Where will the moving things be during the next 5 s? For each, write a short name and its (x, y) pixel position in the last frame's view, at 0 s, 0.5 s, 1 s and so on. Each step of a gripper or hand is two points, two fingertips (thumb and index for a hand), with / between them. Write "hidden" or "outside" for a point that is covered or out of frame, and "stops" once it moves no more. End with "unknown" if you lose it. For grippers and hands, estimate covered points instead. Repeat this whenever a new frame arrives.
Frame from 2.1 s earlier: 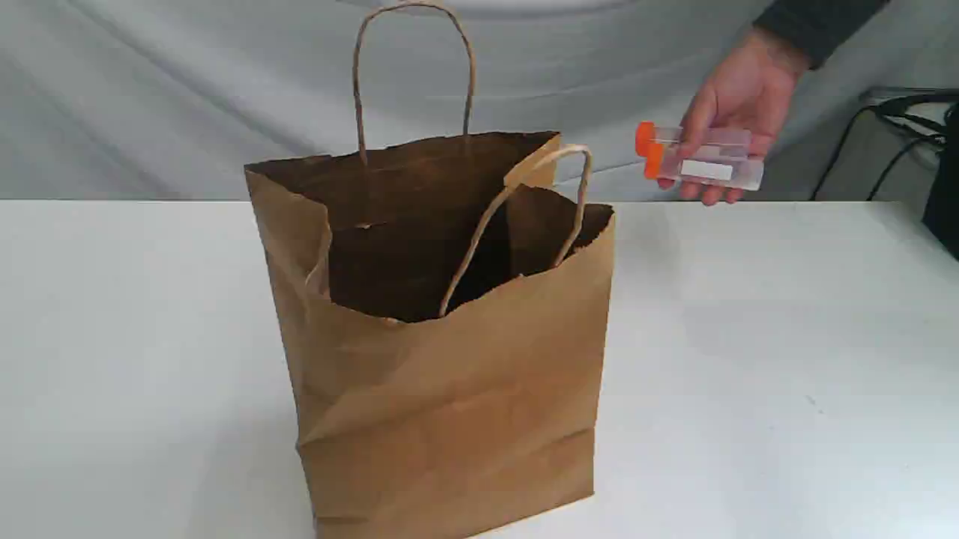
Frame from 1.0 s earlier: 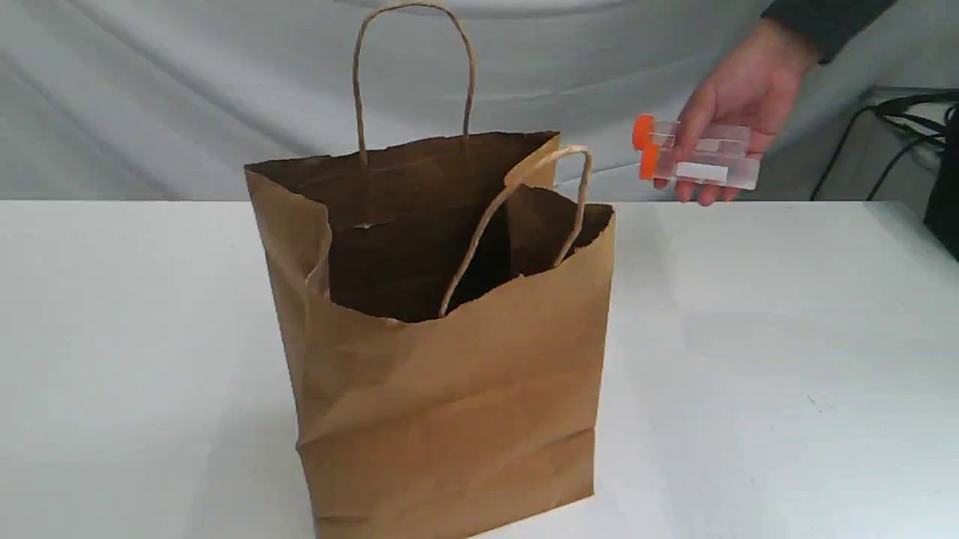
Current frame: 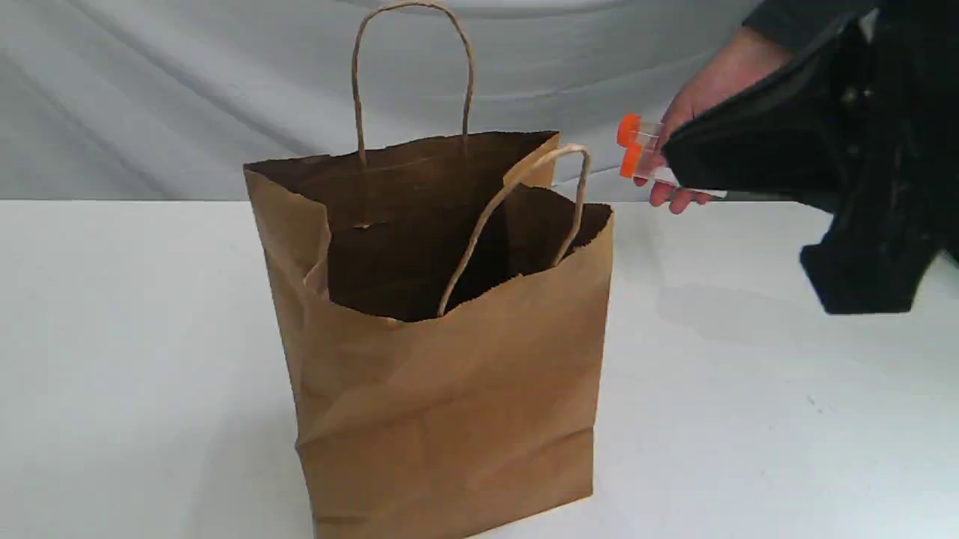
left gripper: outside outside outside outside outside outside outside (172, 304)/(123, 261) (181, 275)/(130, 232) (349, 256)/(304, 214) (491, 234)/(453, 187)
right gripper: (667, 159)/(676, 141) (621, 227)/(653, 167) (565, 219)/(603, 160) (536, 187)/(555, 161) (541, 205)/(565, 165) (598, 258)/(645, 162) (720, 126)/(773, 52) (689, 74)/(720, 37) (591, 184)/(625, 107) (727, 94)/(767, 4) outside
human hand: (655, 160)/(638, 184) (655, 151)/(636, 181) (658, 147)/(640, 178) outside outside (663, 148)/(647, 180) (666, 155)/(646, 187) outside outside (673, 156)/(650, 187) (674, 160)/(652, 190)

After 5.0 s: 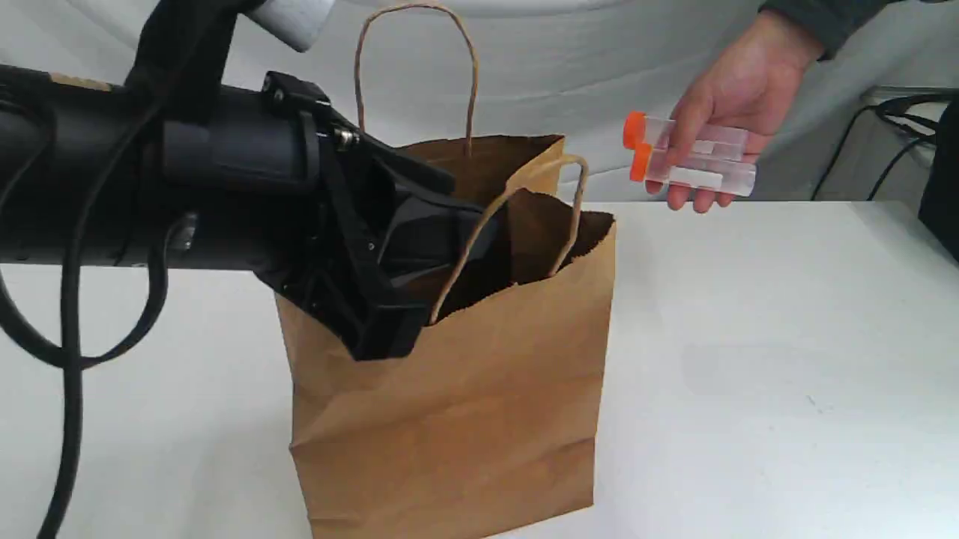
brown paper bag: (436, 341) (436, 342) (436, 341) (436, 341) (436, 341) (436, 341) (436, 341) (436, 341) (436, 344) (435, 349) (418, 355)
clear tube with orange cap: (692, 171) (694, 174) (696, 175) (696, 176) (695, 175) (696, 173) (695, 172) (691, 171) (684, 164) (679, 157) (605, 65)
clear tube with orange cap: (686, 138) (688, 141) (688, 141) (689, 142) (688, 142) (689, 140) (687, 138) (684, 136) (678, 132) (672, 128) (599, 41)
left gripper: (491, 234)/(453, 187) (465, 252)/(428, 198) (462, 249)/(424, 197) (519, 255)/(491, 223) (521, 247)/(506, 232) (523, 251)/(508, 235) (523, 250)/(508, 235) (523, 250)/(508, 235) (541, 221)/(527, 205) (573, 172)/(559, 154) (595, 104)/(581, 90)
right gripper: outside outside outside outside (635, 104)/(632, 91) (535, 97)/(529, 83) (508, 119)/(502, 106) (507, 137)/(499, 125) (505, 152)/(498, 138) (521, 135)/(514, 122) (540, 180)/(531, 166)
human hand: (674, 160)/(652, 190) (676, 163)/(654, 193) (679, 164)/(656, 194) (680, 166)/(657, 196) (679, 164)/(655, 195) (680, 162)/(656, 192) (678, 161)/(654, 191) (673, 159)/(651, 190) (665, 153)/(648, 186) (659, 148)/(641, 180) (585, 56)/(569, 84)

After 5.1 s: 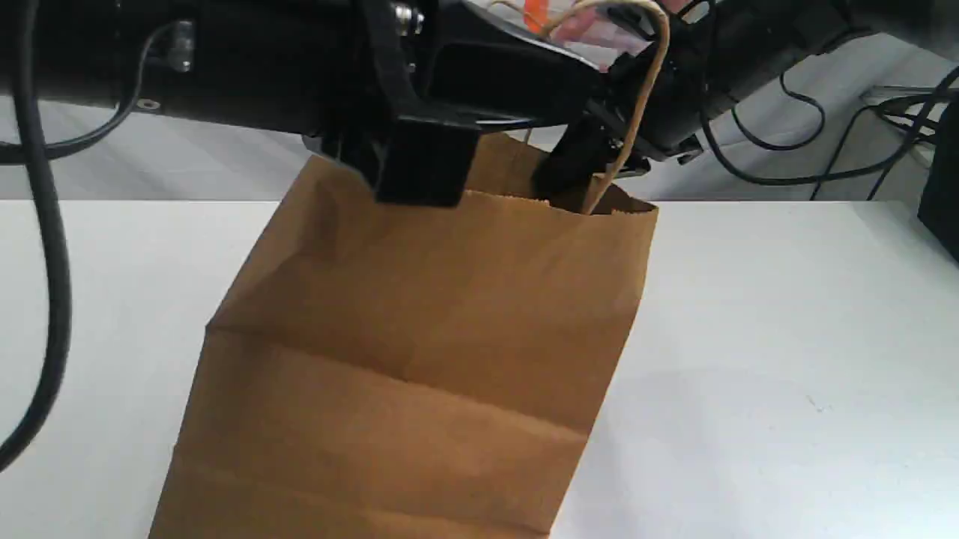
brown paper bag: (414, 356) (394, 359) (394, 358) (482, 316) (473, 298) (464, 285) (456, 290) (447, 295) (460, 305) stops
clear tube with orange cap: (587, 42) (577, 67) hidden hidden hidden hidden hidden hidden hidden hidden hidden
clear tube with orange cap: (581, 19) (569, 40) hidden hidden hidden hidden hidden hidden hidden hidden hidden
left gripper: (599, 90)/(584, 76) (590, 73)/(575, 61) (592, 69)/(577, 57) (557, 138)/(545, 121) (496, 162)/(484, 147) (429, 166)/(416, 154) (342, 91)/(322, 84) (254, 15)/(229, 14) (203, 1)/(177, 0) (176, 3)/(152, 0) (148, 4)/(127, 0)
right gripper: (544, 192)/(535, 178) (542, 205)/(532, 192) (542, 205)/(532, 192) (575, 139)/(568, 126) (579, 130)/(571, 117) (580, 125)/(573, 111) (576, 134)/(569, 121) (572, 143)/(564, 130) (563, 144)/(556, 130) outside outside
human hand: (566, 33)/(551, 60) (517, 18)/(505, 45) (577, 15)/(557, 25) outside outside outside outside outside outside outside outside

